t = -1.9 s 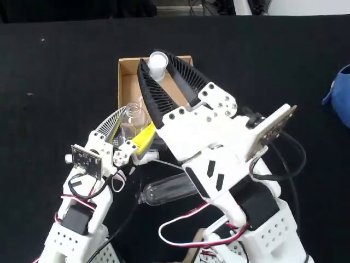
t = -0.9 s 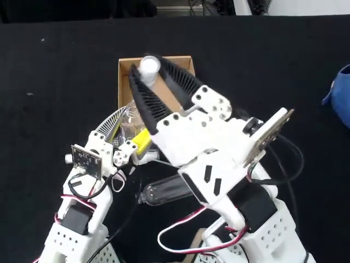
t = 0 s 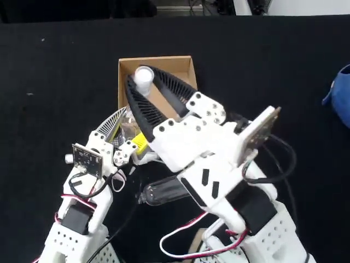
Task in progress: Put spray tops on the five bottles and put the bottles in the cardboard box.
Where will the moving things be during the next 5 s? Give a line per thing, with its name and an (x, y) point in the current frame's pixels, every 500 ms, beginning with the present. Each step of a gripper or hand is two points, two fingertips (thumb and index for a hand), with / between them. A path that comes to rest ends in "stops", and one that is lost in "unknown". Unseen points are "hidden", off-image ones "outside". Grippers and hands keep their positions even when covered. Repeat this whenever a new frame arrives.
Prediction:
clear plastic bottle: (132, 125) (132, 126) (132, 126) (132, 127) (132, 127) (132, 127) (92, 109) (55, 78) (47, 80) (102, 68) (127, 66)
white spray top: (142, 84) (145, 74) (138, 86) (135, 100) (137, 104) (137, 104) (86, 94) (45, 53) (38, 54) (97, 43) (124, 43)
left gripper: (127, 107)/(157, 119) (127, 108)/(157, 119) (127, 108)/(158, 119) (126, 108)/(158, 119) (126, 108)/(158, 119) (126, 108)/(158, 119) (75, 92)/(113, 92) (35, 62)/(73, 55) (31, 65)/(62, 59) (88, 51)/(119, 51) (115, 48)/(144, 52)
right gripper: (128, 76)/(141, 66) (130, 64)/(143, 53) (124, 81)/(137, 66) (117, 95)/(135, 75) (173, 82)/(185, 76) (218, 103)/(228, 101) (224, 115)/(232, 113) (219, 116)/(227, 115) stops

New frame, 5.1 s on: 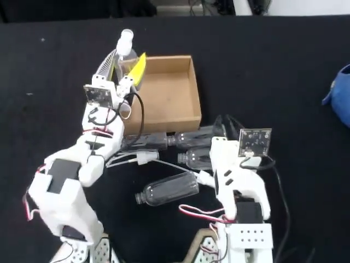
white spray top: (125, 44) (127, 43) (117, 43) (119, 42) (119, 42) (118, 43) (119, 43) (121, 40) (122, 42) (122, 47) (122, 50)
left gripper: (116, 49)/(145, 53) (120, 49)/(147, 52) (110, 50)/(137, 50) (112, 49)/(138, 49) (112, 49)/(138, 50) (111, 54)/(137, 54) (112, 54)/(138, 54) (114, 49)/(139, 50) (115, 49)/(141, 50) (115, 49)/(144, 51) (115, 50)/(146, 52)
human hand: outside (118, 262)/(123, 255) (118, 262)/(122, 248) (122, 262)/(126, 243) (126, 262)/(129, 240) (124, 262)/(130, 245) (126, 258)/(131, 238) (134, 260)/(136, 240) (134, 257)/(137, 242) (131, 257)/(135, 241) (126, 259)/(131, 243)

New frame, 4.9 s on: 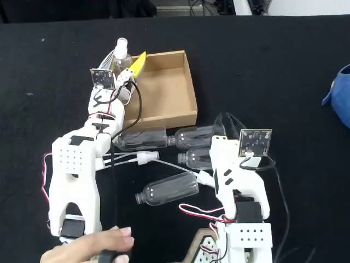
white spray top: (121, 50) (124, 49) (125, 50) (125, 51) (122, 50) (124, 52) (124, 52) (125, 51) (125, 49) (126, 46) (126, 45)
left gripper: (115, 49)/(145, 51) (115, 54)/(147, 56) (115, 56)/(146, 59) (112, 61)/(143, 64) (104, 68)/(135, 71) (104, 82)/(133, 83) (111, 84)/(130, 84) (113, 84)/(129, 85) (116, 84)/(129, 85) (116, 81)/(129, 83) (115, 84)/(127, 86)
human hand: (128, 259)/(133, 242) (120, 259)/(126, 248) (116, 262)/(121, 261) outside outside outside outside outside outside outside outside

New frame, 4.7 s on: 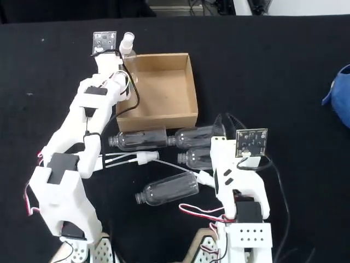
clear plastic bottle: (128, 67) (127, 67) (127, 68) (126, 68) (125, 70) (124, 71) (123, 73) stops
white spray top: (126, 45) (126, 45) (125, 45) (124, 46) (122, 47) (120, 48) (120, 50) (119, 51) stops
left gripper: (116, 79)/(129, 81) (114, 87)/(126, 89) (112, 95)/(124, 96) (111, 102)/(123, 103) (111, 106)/(122, 108) (110, 111)/(121, 112) (110, 112)/(121, 113) (112, 113)/(123, 114) stops
right gripper: (220, 113)/(227, 113) (220, 113)/(227, 113) (220, 113)/(227, 113) (220, 113)/(227, 113) (220, 113)/(227, 113) (220, 113)/(227, 113) (213, 113)/(227, 111) (201, 106)/(223, 102) (188, 93)/(217, 91) (189, 107)/(206, 105) (190, 109)/(199, 108)

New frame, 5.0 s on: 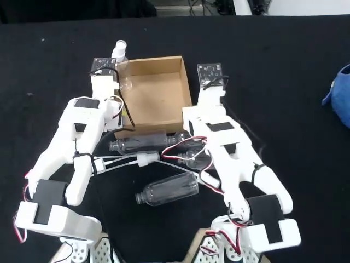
clear plastic bottle: (169, 190) (169, 190) (169, 191) (169, 191) (169, 191) (169, 191) (169, 191) (169, 191) (169, 191) (169, 191) (158, 183)
left gripper: (115, 113)/(125, 113) (115, 114)/(126, 115) (115, 116)/(126, 116) (112, 114)/(127, 114) (93, 109)/(129, 109) (68, 119)/(112, 121) (66, 135)/(108, 137) (68, 142)/(110, 144) (52, 146)/(91, 143) (31, 150)/(67, 139) (20, 153)/(55, 140)
right gripper: (190, 109)/(199, 108) (190, 111)/(199, 110) (190, 113)/(199, 112) (190, 112)/(201, 111) (189, 107)/(209, 104) (194, 108)/(219, 99) (201, 132)/(222, 117) (205, 151)/(220, 130) (191, 176)/(200, 148) (172, 203)/(176, 168) (155, 197)/(160, 169)

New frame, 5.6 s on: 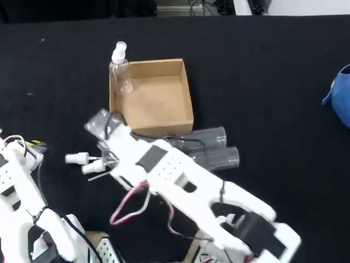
clear plastic bottle: (124, 163) (101, 184) (91, 194) (95, 190) (96, 190) (75, 189) (32, 174) hidden hidden hidden hidden
left gripper: (11, 157)/(45, 144) (11, 157)/(45, 144) (18, 157)/(53, 145) (40, 171)/(77, 159) (67, 202)/(102, 184) (65, 209)/(93, 189) (30, 196)/(53, 180) (8, 181)/(31, 166) (7, 178)/(30, 162) (6, 182)/(28, 167) (3, 185)/(25, 170)
right gripper: (116, 173)/(132, 151) (96, 181)/(114, 157) (106, 180)/(124, 155) (152, 172)/(167, 148) (171, 170)/(184, 148) stops

